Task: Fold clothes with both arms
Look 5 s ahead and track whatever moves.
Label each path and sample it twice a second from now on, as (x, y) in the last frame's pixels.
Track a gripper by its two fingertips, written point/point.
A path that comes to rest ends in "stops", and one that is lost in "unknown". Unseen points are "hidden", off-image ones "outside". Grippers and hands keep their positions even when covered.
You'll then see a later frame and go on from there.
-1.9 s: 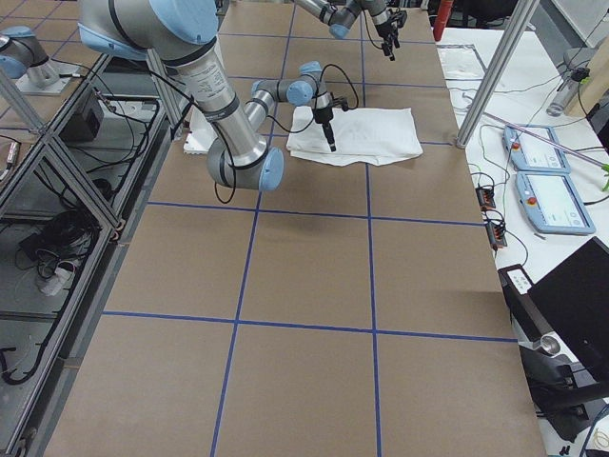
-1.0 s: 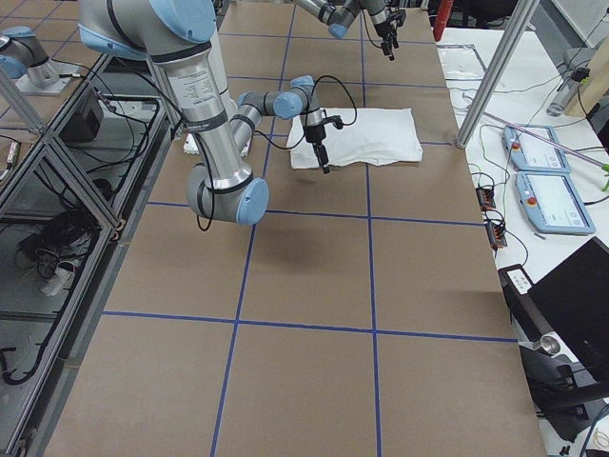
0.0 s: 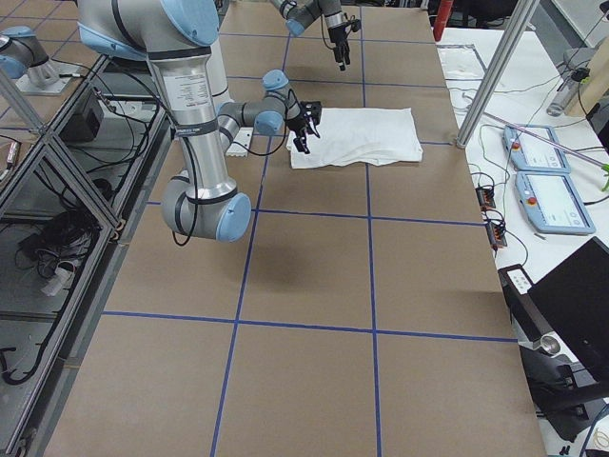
robot's left gripper: (347, 67)/(342, 73) (314, 90)/(312, 96) (295, 108)/(294, 114) (298, 109)/(298, 114) (304, 107)/(304, 113) (302, 111)/(302, 116) stops
robot's right gripper: (311, 135)/(308, 153) (303, 133)/(298, 151) (302, 136)/(297, 154) (301, 136)/(296, 155) (300, 137)/(295, 155) (299, 138)/(293, 156) (296, 137)/(289, 155) (290, 143)/(279, 157) (293, 139)/(281, 151) (299, 139)/(287, 150) (299, 141)/(288, 151)

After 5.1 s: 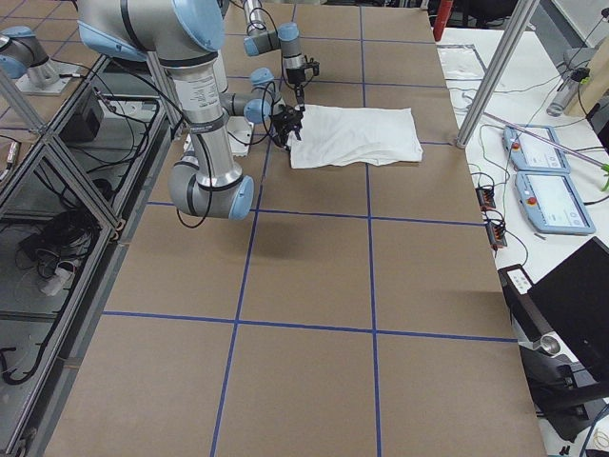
white garment: (354, 137) (354, 136) (343, 132) (331, 128) (323, 124) (334, 124) (342, 125) (346, 125) stops
robot's left gripper: (303, 112)/(303, 112) (303, 112)/(303, 112) (300, 104)/(300, 104) (286, 74)/(286, 74) (305, 74)/(305, 74) (341, 78)/(341, 78) (363, 94)/(363, 94) (374, 85)/(373, 91) (378, 68)/(372, 79) stops
robot's right gripper: (299, 141)/(289, 151) (297, 144)/(293, 148) (296, 135)/(295, 135) (279, 109)/(279, 110) (299, 103)/(299, 103) (330, 108)/(330, 108) (352, 113)/(352, 114) (365, 113)/(361, 121) (361, 110)/(352, 123) (366, 124)/(359, 135) (373, 139)/(367, 148)

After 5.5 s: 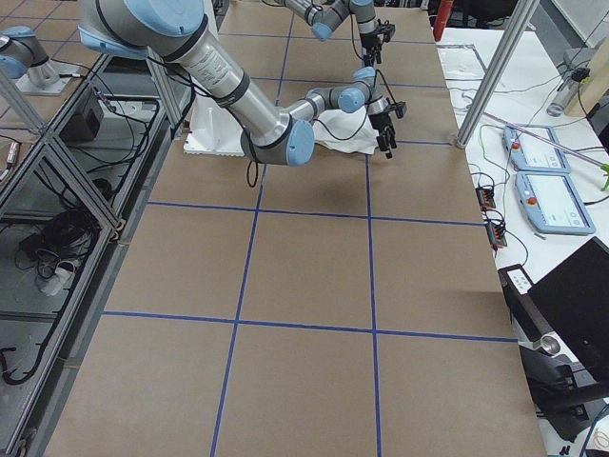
robot's left gripper: (379, 65)/(372, 76) (377, 55)/(370, 66) (380, 7)/(370, 18) outside outside outside outside outside stops
robot's right gripper: (394, 149)/(390, 158) (399, 144)/(398, 158) (406, 181)/(415, 200) (384, 258)/(397, 285) (346, 294)/(359, 327) (323, 305)/(332, 339) (318, 308)/(326, 342) (318, 308)/(327, 342) (317, 309)/(326, 343) (320, 306)/(329, 340) (322, 305)/(331, 339)

